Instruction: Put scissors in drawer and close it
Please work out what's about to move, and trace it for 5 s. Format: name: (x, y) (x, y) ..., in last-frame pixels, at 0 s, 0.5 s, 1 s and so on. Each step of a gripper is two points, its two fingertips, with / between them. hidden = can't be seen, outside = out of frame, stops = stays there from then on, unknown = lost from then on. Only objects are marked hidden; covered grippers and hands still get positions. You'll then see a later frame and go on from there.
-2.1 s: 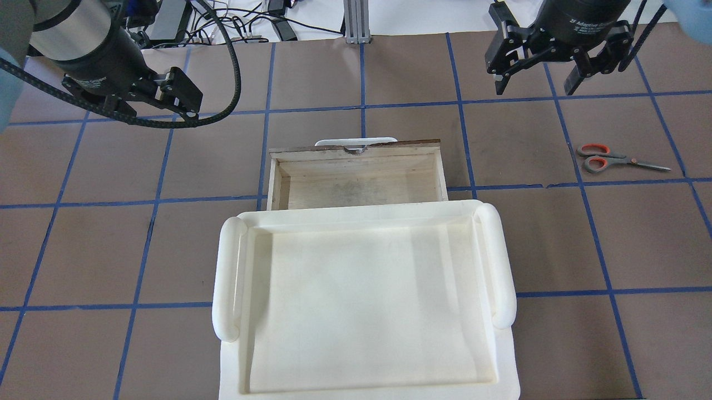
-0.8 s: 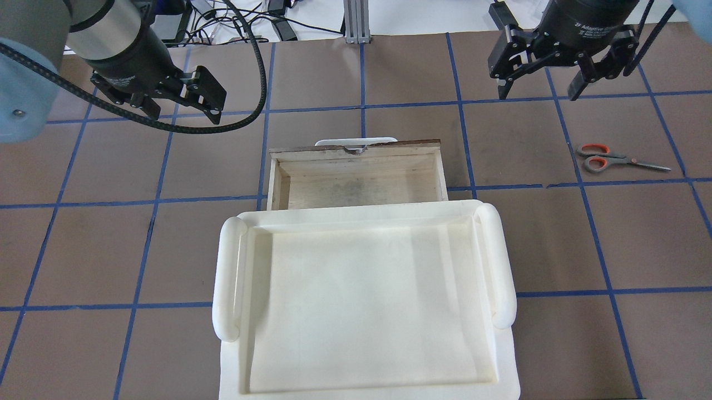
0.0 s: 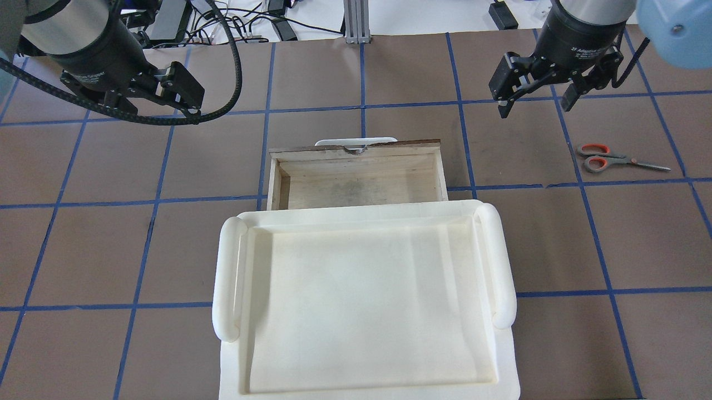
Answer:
robot's left gripper: (139, 119)/(197, 119) (139, 125)/(197, 123) (137, 130)/(196, 128) (137, 135)/(196, 133) stops
robot's right gripper: (506, 113)/(564, 107) (543, 107)/(593, 93) (602, 120)/(633, 94) (637, 142)/(645, 109) (639, 161)/(630, 127) (631, 167)/(619, 135) (629, 167)/(619, 139) (631, 163)/(625, 143) (630, 162)/(626, 146) stops

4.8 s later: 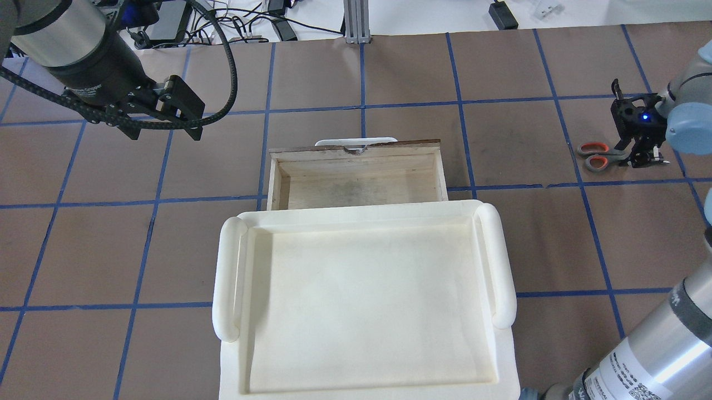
orange-handled scissors: (619, 158) (619, 156) (620, 155) (620, 150) (612, 136) (563, 121) (498, 124) (435, 142) (373, 161) (356, 175) (352, 192)
robot's left gripper: (141, 136)/(199, 135) (139, 135)/(196, 134) (139, 138)/(197, 137) (140, 141)/(199, 140) (144, 123)/(204, 124) (139, 110)/(201, 111) (141, 120)/(202, 120) stops
robot's right gripper: (628, 163)/(623, 148) (627, 161)/(624, 150) (628, 159)/(625, 149) (632, 155)/(628, 144) (622, 139)/(618, 127) (577, 126)/(575, 113) (496, 121)/(496, 107) (417, 137)/(419, 123) (371, 168)/(374, 154) (359, 184)/(361, 170) (357, 201)/(358, 187)

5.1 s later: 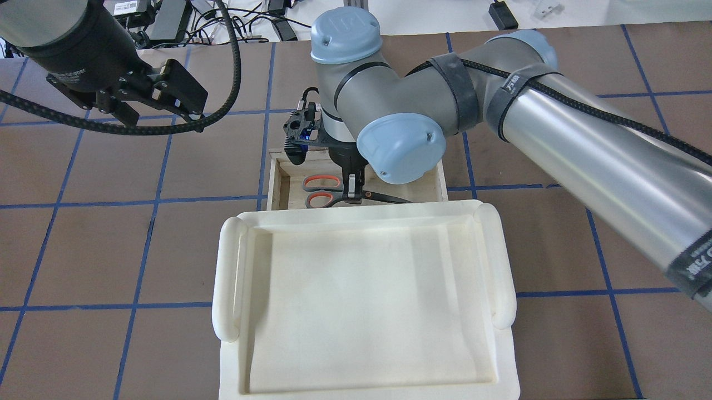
robot's left gripper: (139, 124)/(201, 125) (140, 124)/(201, 125) (141, 123)/(202, 125) (140, 124)/(201, 126) (154, 126)/(212, 127) (198, 108)/(252, 111) (253, 98)/(302, 101) (291, 90)/(335, 91) (306, 103)/(347, 105) (314, 115)/(354, 117) (318, 125)/(357, 126)
robot's right gripper: (357, 202)/(358, 188) (358, 211)/(361, 182) (360, 197)/(368, 154) (387, 163)/(417, 121) (442, 122)/(492, 87) (459, 106)/(520, 92) (462, 104)/(526, 101) (488, 121)/(556, 116) (485, 137)/(552, 133) (499, 130)/(564, 130) (513, 129)/(579, 132)

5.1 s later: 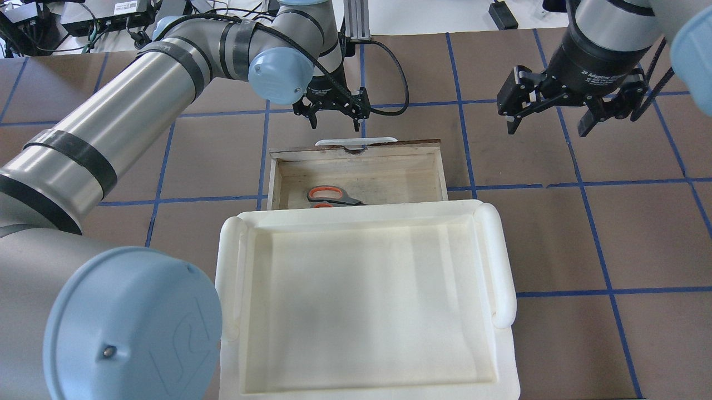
orange-handled scissors: (349, 202) (349, 202) (349, 202) (348, 206) (347, 210) (345, 217) (344, 222) hidden hidden hidden hidden
wooden drawer with white handle: (357, 183) (357, 183) (357, 184) (357, 187) (356, 191) (355, 197) (355, 202) (355, 220) (357, 234) hidden hidden
robot's left gripper: (318, 126)/(357, 128) (322, 136)/(362, 136) (324, 139)/(364, 139) (323, 142)/(363, 141) (322, 146)/(362, 146) (319, 153)/(360, 152) (315, 164)/(357, 164) (310, 177)/(353, 177) (311, 195)/(354, 195) (310, 202)/(354, 202) (308, 211)/(353, 210)
robot's right gripper: (513, 129)/(579, 131) (509, 124)/(574, 126) (494, 108)/(558, 109) (485, 105)/(548, 105) (485, 106)/(548, 106) (484, 106)/(547, 106) (484, 106)/(547, 106) (484, 106)/(547, 107) (484, 107)/(547, 107) (483, 111)/(546, 111) (483, 115)/(546, 115)

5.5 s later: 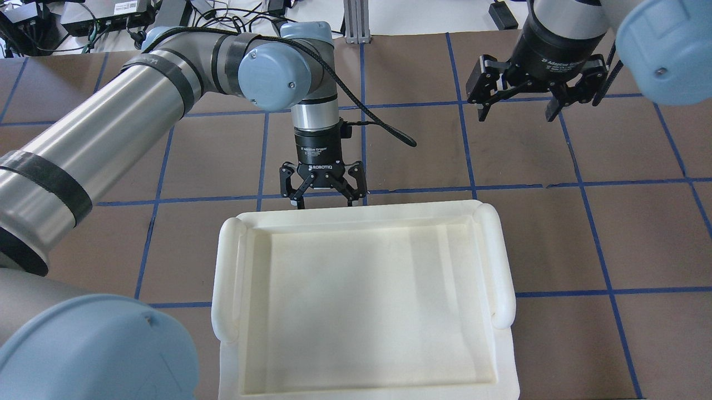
robot's left gripper: (307, 218)/(352, 218) (309, 221)/(354, 221) (307, 201)/(352, 201) (278, 148)/(323, 146) (233, 98)/(281, 94) (187, 76)/(242, 69) (172, 100)/(231, 95) (176, 120)/(232, 115) (174, 125)/(232, 121) (182, 122)/(243, 119) (155, 143)/(219, 146)

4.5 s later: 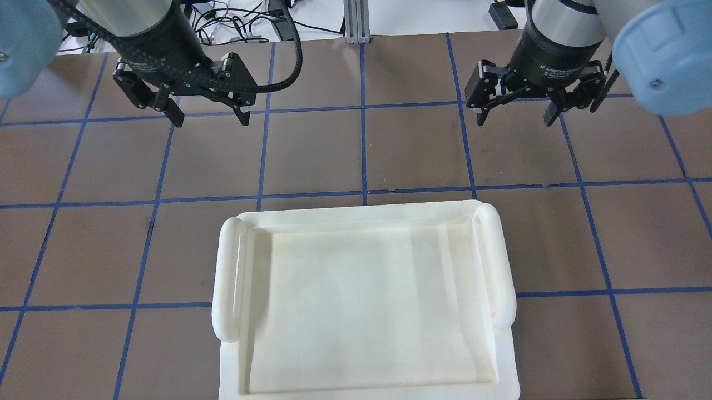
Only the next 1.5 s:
robot's left gripper: (183, 123)/(243, 119) (155, 143)/(219, 146) (154, 140)/(217, 140) (157, 126)/(218, 128)

